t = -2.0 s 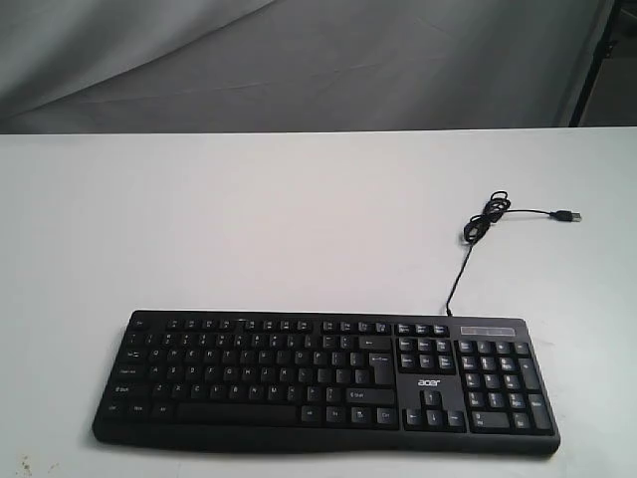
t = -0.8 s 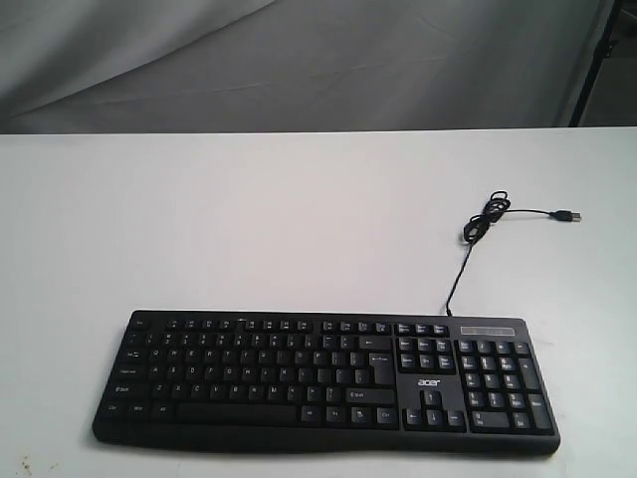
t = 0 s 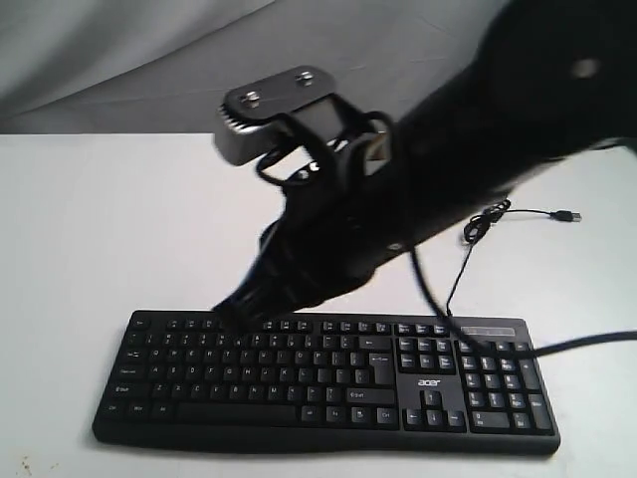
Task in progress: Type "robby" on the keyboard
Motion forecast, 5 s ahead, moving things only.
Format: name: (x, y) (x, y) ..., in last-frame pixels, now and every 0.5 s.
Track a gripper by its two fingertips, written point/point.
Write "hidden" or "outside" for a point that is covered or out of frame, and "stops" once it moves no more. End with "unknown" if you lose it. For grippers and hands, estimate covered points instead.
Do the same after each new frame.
robot's right gripper: (252, 290)/(252, 290) (179, 324)/(179, 324) (189, 330)/(189, 330) (200, 339)/(200, 339) (200, 339)/(200, 339) (202, 341)/(202, 341) (290, 337)/(290, 337) (293, 346)/(293, 346) (295, 349)/(295, 349) (223, 357)/(223, 357) (225, 379)/(225, 379)

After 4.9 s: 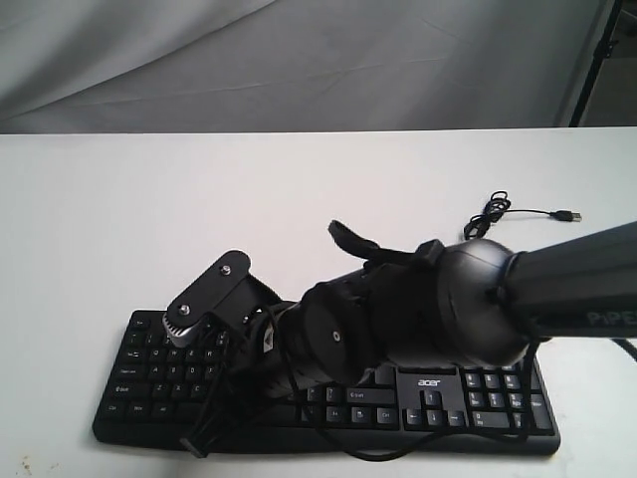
robot's right gripper: (225, 378)/(225, 378) (226, 379)/(226, 379) (222, 371)/(222, 371) (228, 384)/(228, 384) (224, 337)/(224, 337) (232, 329)/(232, 329) (235, 336)/(235, 336) (237, 339)/(237, 339) (318, 266)/(318, 266) (430, 271)/(430, 271) (525, 239)/(525, 239)

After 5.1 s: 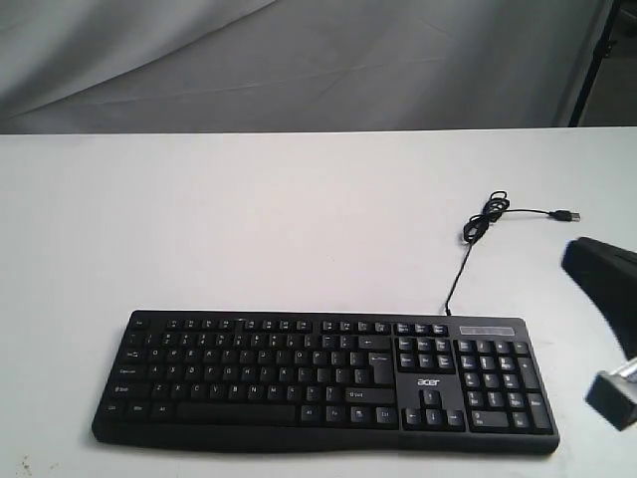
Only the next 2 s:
robot's right gripper: (578, 249)/(578, 249) outside outside outside outside

